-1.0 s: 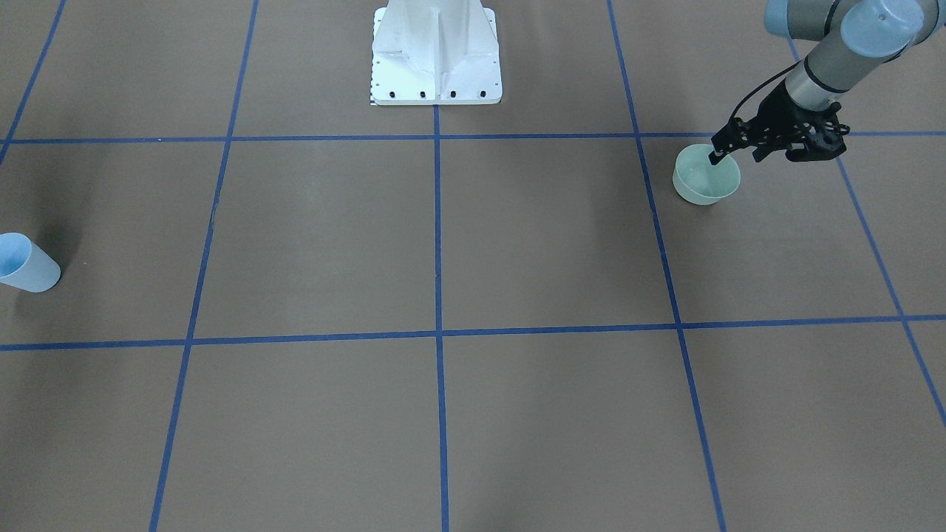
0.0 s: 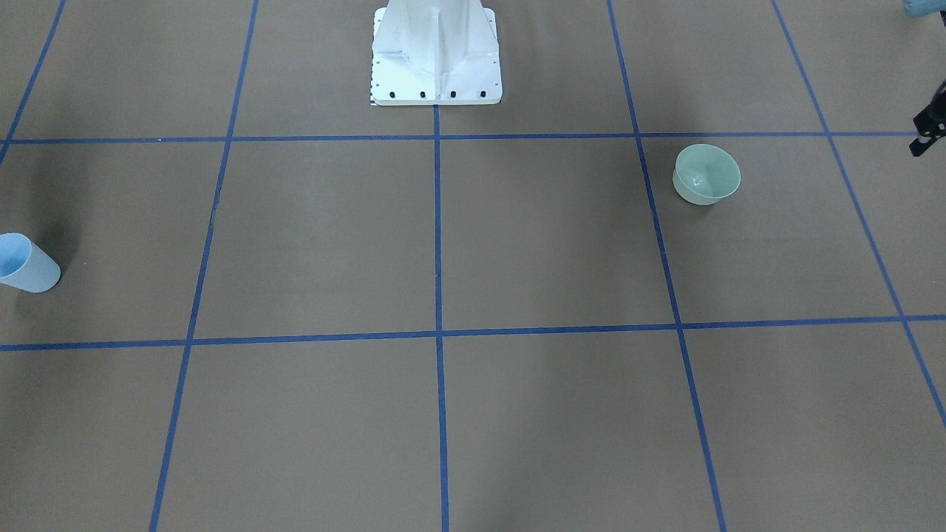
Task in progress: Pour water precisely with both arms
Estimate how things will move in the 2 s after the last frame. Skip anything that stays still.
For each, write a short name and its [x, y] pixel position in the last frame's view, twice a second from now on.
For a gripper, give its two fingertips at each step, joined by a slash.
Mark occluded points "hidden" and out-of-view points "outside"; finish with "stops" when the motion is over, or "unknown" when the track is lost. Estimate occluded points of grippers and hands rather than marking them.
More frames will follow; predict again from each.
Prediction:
robot's left gripper: outside/[915, 153] outside outside outside outside

